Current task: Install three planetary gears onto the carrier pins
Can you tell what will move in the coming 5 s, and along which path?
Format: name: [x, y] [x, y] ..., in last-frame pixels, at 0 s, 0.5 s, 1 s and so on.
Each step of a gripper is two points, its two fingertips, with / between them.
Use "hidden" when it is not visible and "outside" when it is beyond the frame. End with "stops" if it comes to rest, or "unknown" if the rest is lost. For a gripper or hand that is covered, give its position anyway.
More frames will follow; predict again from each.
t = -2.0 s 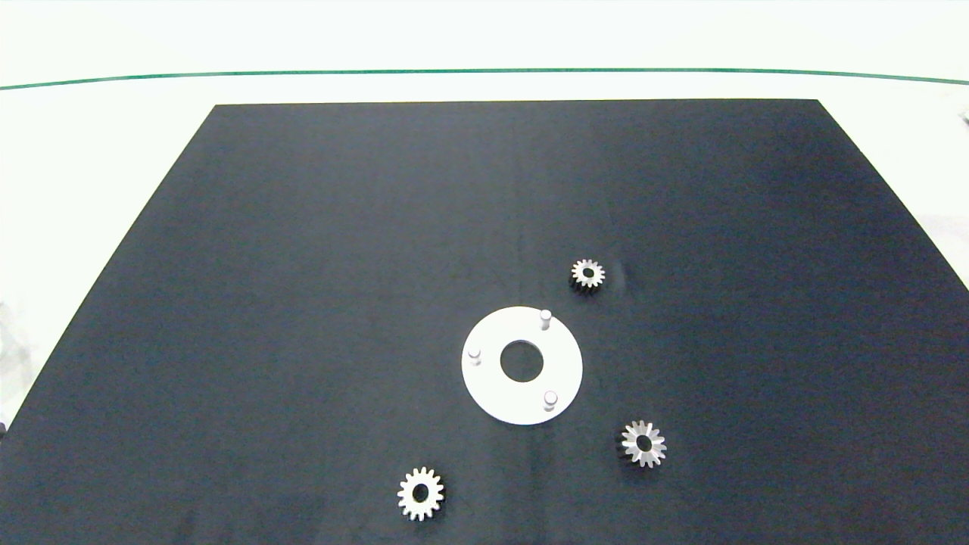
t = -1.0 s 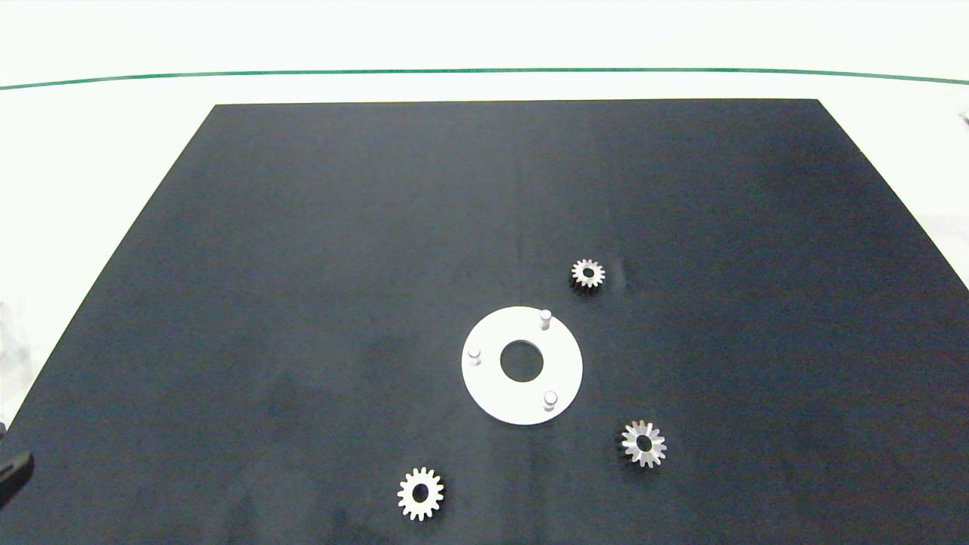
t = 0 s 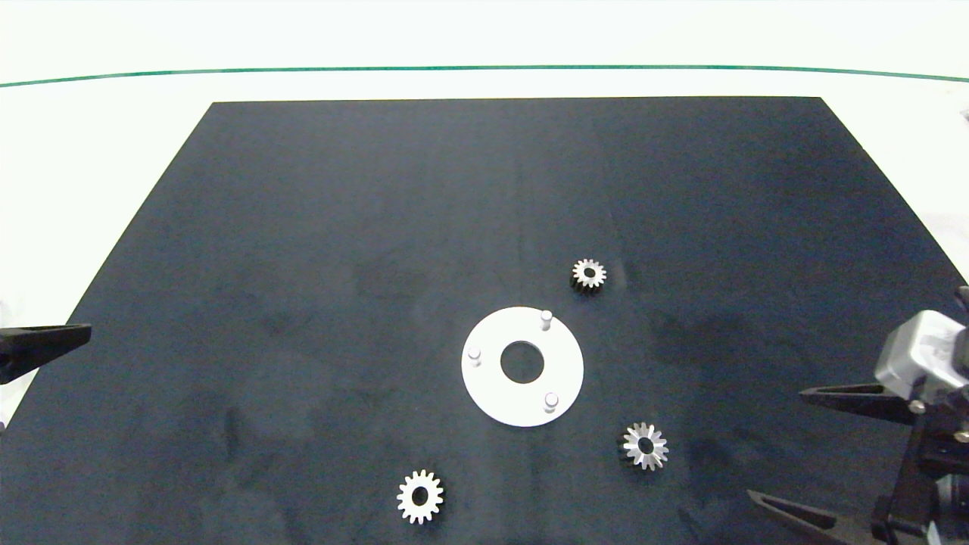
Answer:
silver gear: [644, 445] [644, 445] [644, 445] [644, 445] [644, 445] [644, 445] [644, 446] [633, 437] [596, 403] [565, 397] [556, 398]
robot's left gripper: outside/[86, 331] outside/[86, 338] outside/[85, 338] outside/[79, 337] outside/[78, 346] stops
robot's right gripper: [762, 484]/[814, 391] [652, 466]/[702, 380] [625, 478]/[673, 396] [617, 470]/[660, 400] [612, 470]/[646, 413] [619, 463]/[645, 419] [627, 456]/[647, 424] [630, 447]/[643, 426] [595, 408]/[605, 391] [547, 395]/[557, 379] [547, 402]/[557, 386]

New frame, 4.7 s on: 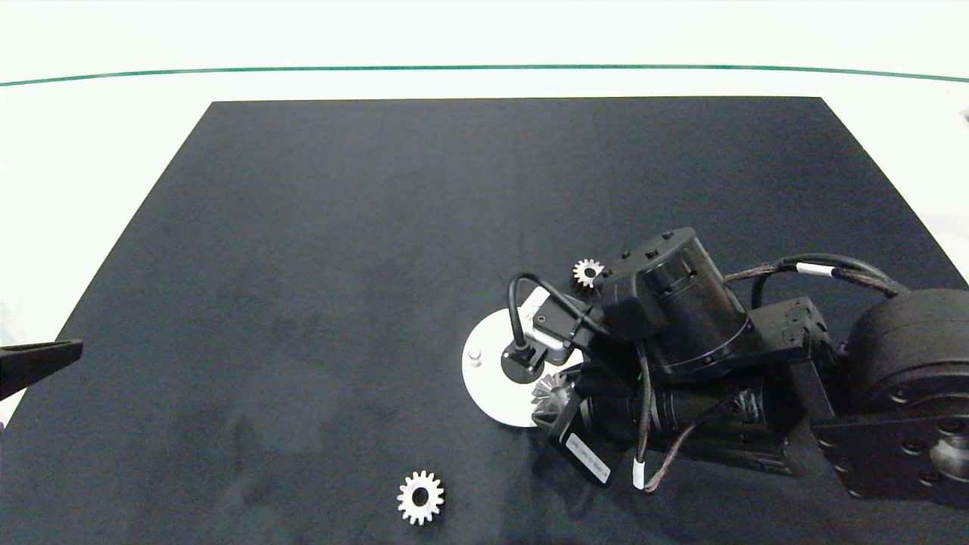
robot's right gripper: [545, 400]/[555, 384] [548, 401]/[558, 385] [548, 400]/[558, 385] [524, 434]/[576, 357] [524, 429]/[577, 353] [536, 308]/[601, 257] [556, 283]/[617, 244] [560, 287]/[619, 253] [561, 285]/[613, 255] [565, 277]/[609, 252] [569, 279]/[603, 261]

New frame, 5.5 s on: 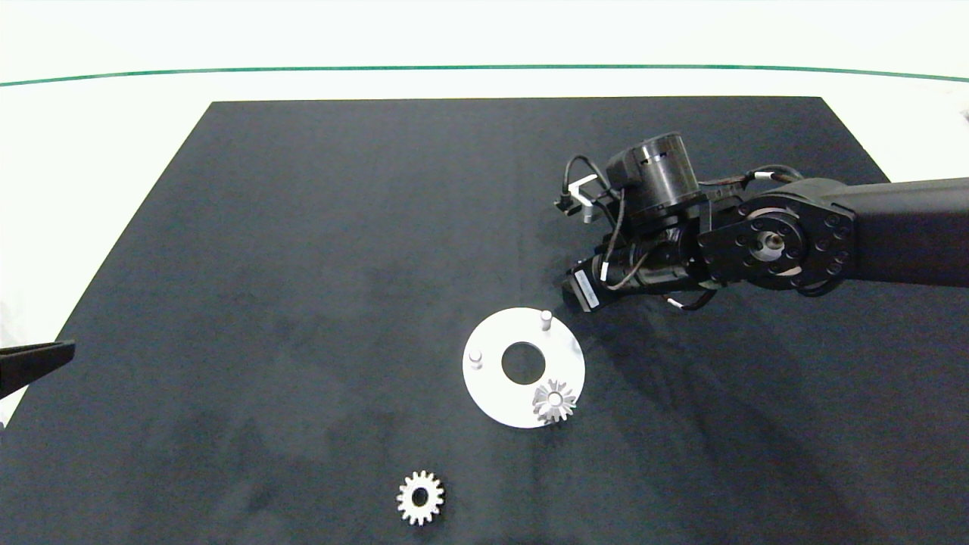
silver gear: hidden [580, 282] [563, 283] [557, 294] [551, 306] [540, 308] [538, 315] stops
robot's left gripper: outside/[68, 350] outside/[68, 350] outside/[65, 349] outside/[60, 348] outside/[61, 348] outside/[62, 349] outside/[61, 348] outside/[64, 351] outside/[114, 424] [66, 497]/outside [183, 426]/[254, 523]
robot's right gripper: [572, 278]/[597, 264] [572, 282]/[589, 273] [557, 282]/[570, 274] [547, 298]/[559, 290] [544, 308]/[556, 300] [534, 310]/[546, 301] [504, 332]/[567, 287] [529, 346]/[592, 298] [698, 355]/[784, 294] [852, 369]/[958, 304] [872, 360]/outside

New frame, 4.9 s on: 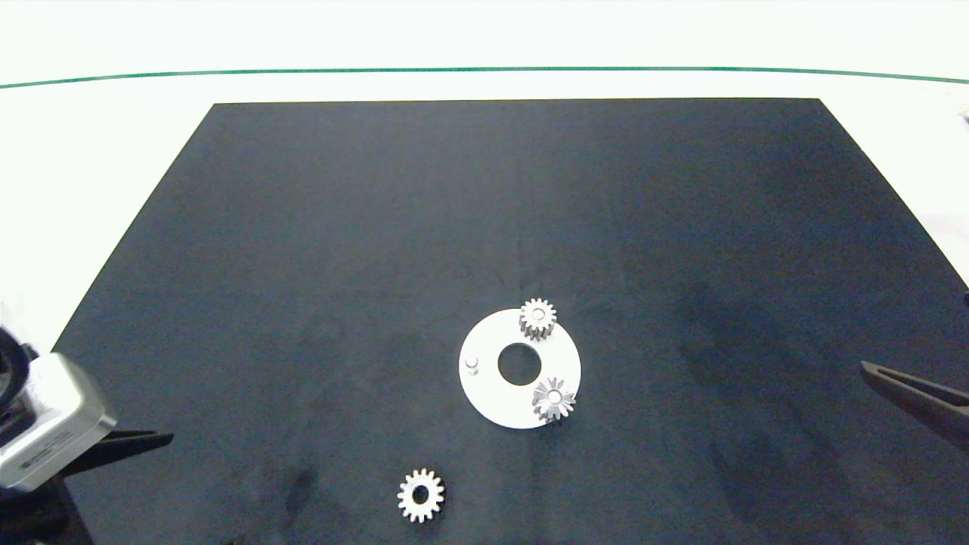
silver gear: [421, 495] [421, 495] [421, 495] [421, 495] [421, 495] [421, 495] [421, 495] [421, 495] [421, 495] [426, 483] [439, 437]
robot's left gripper: [154, 457]/outside [248, 411]/[318, 502] [321, 450]/outside [363, 450]/outside [392, 452]/[452, 543] [394, 460]/[448, 543] [408, 462]/[453, 531] [419, 473]/[454, 529] [416, 476]/[442, 515] [418, 486]/[435, 512] [439, 442]/[452, 458]

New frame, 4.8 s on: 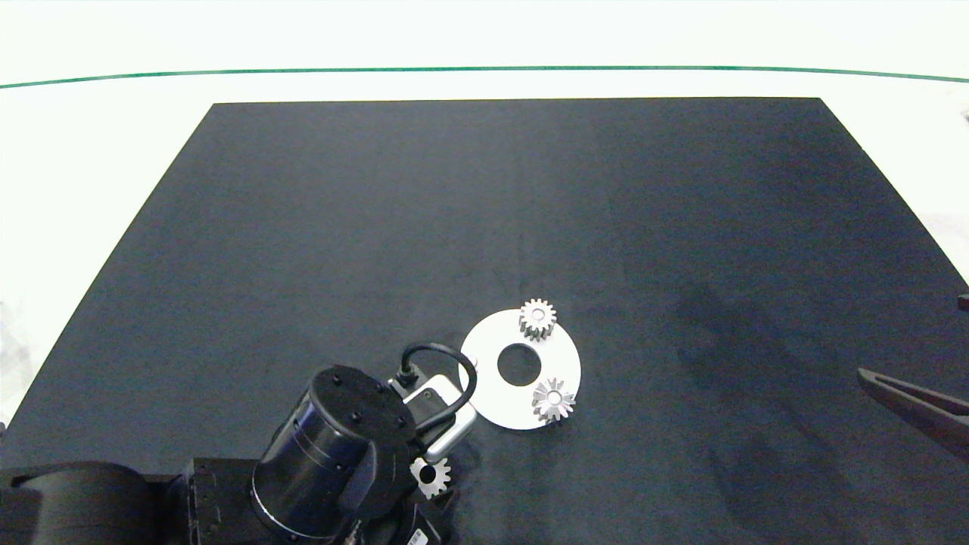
silver gear: [428, 475] [455, 379] [475, 344] [472, 344] [466, 352] [475, 356] [478, 353] [474, 348] [469, 351] [470, 355] [471, 359]
robot's left gripper: [426, 475]/[438, 492] [451, 382]/[466, 396] [479, 329]/[495, 340] [473, 333]/[487, 343] [464, 346]/[478, 356] [477, 351]/[492, 362] [478, 344]/[492, 355] [474, 340]/[489, 350] [467, 346]/[481, 357] stops

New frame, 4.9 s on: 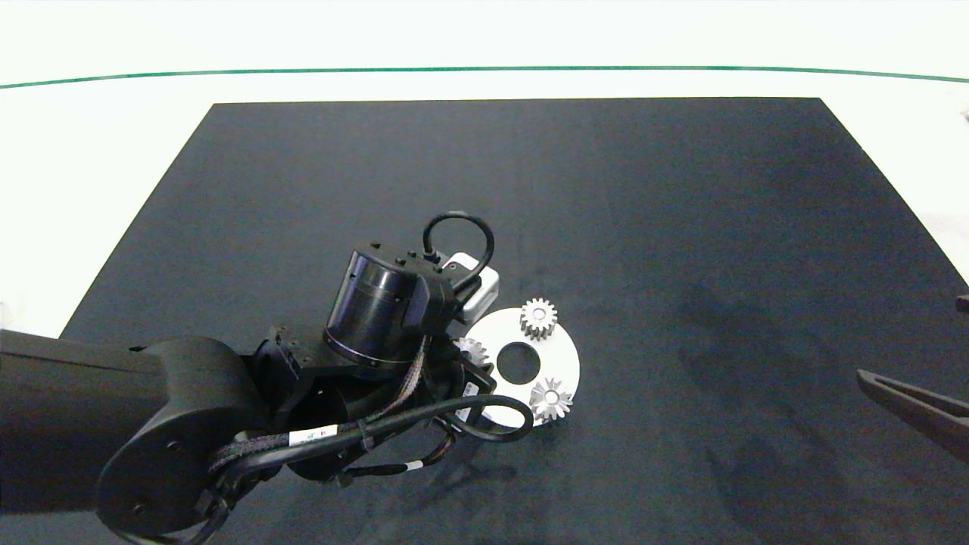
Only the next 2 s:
robot's left gripper: [465, 352]/[479, 362] [471, 342]/[485, 352] [427, 309]/[499, 361] [283, 297]/[369, 340] outside/[98, 383]
robot's right gripper: [867, 368]/outside [867, 368]/outside [867, 368]/outside [902, 311]/outside outside

